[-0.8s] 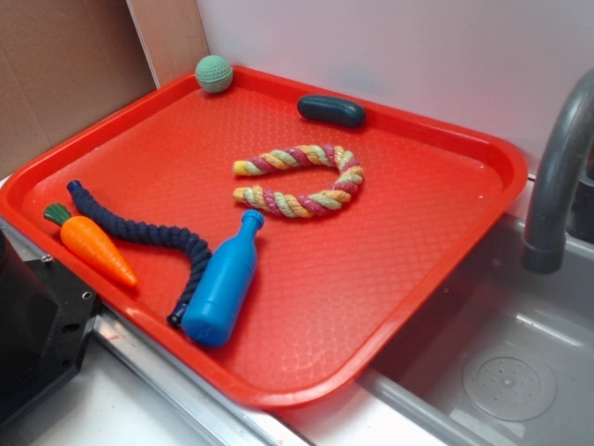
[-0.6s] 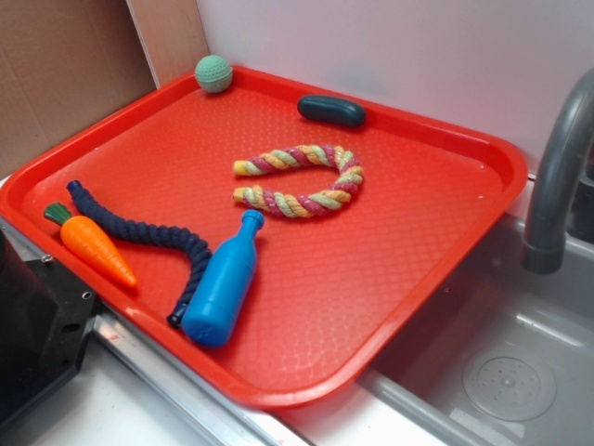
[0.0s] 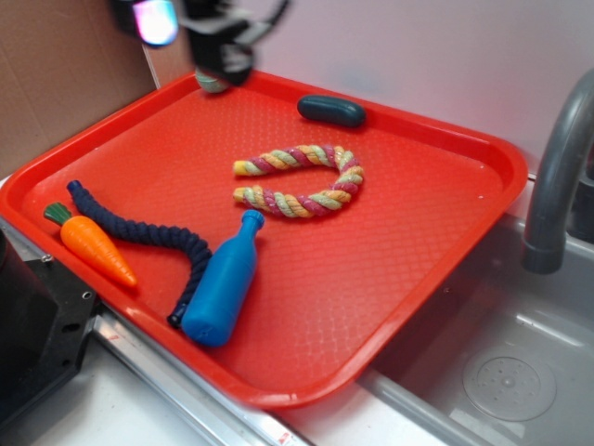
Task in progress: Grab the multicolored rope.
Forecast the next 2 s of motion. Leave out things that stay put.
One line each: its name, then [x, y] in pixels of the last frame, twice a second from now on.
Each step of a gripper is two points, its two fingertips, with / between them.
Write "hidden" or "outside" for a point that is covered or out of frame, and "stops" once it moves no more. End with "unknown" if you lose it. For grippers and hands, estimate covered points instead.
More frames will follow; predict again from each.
multicolored rope: [303, 182] [303, 182] [301, 184] [293, 185] [260, 145]
blue plastic bottle: [223, 283] [223, 283] [223, 283] [223, 283] [246, 288]
robot's right gripper: [160, 41]/[221, 64] [268, 111]/[332, 122] [291, 184]/[343, 204] [302, 211]/[341, 230] [282, 184]/[303, 195]

